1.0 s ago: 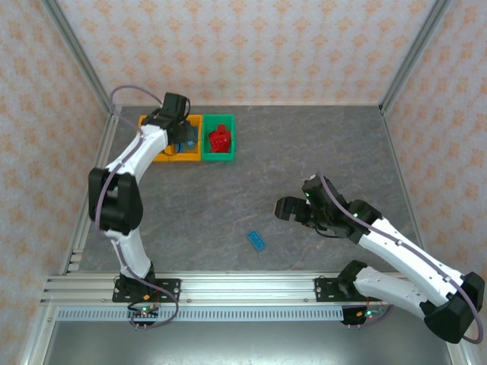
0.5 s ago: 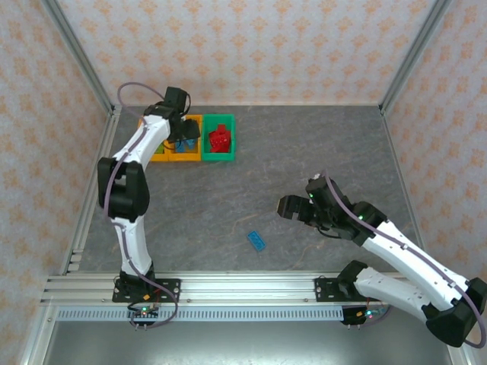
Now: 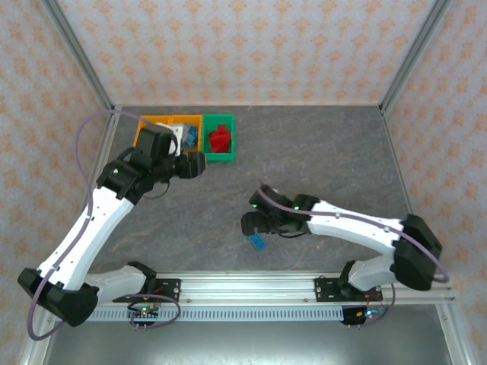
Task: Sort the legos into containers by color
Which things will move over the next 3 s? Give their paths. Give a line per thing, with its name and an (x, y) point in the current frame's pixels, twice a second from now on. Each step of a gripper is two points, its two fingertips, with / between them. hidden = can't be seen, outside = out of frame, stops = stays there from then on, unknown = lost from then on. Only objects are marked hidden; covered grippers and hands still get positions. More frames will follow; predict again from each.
blue lego brick: (256, 241) (256, 241) (255, 237) hidden hidden hidden (183, 142)
robot's left gripper: (184, 159)/(202, 159) (190, 206)/(209, 208) (182, 209)/(206, 212) (146, 180)/(176, 180) (144, 182)/(175, 181) (144, 182)/(175, 181) (137, 181)/(167, 174)
robot's right gripper: (248, 225)/(275, 223) (249, 238)/(263, 235) (251, 234)/(258, 232) (215, 151)/(222, 150) (183, 138)/(189, 136) (178, 140)/(191, 135) (252, 149)/(275, 143)

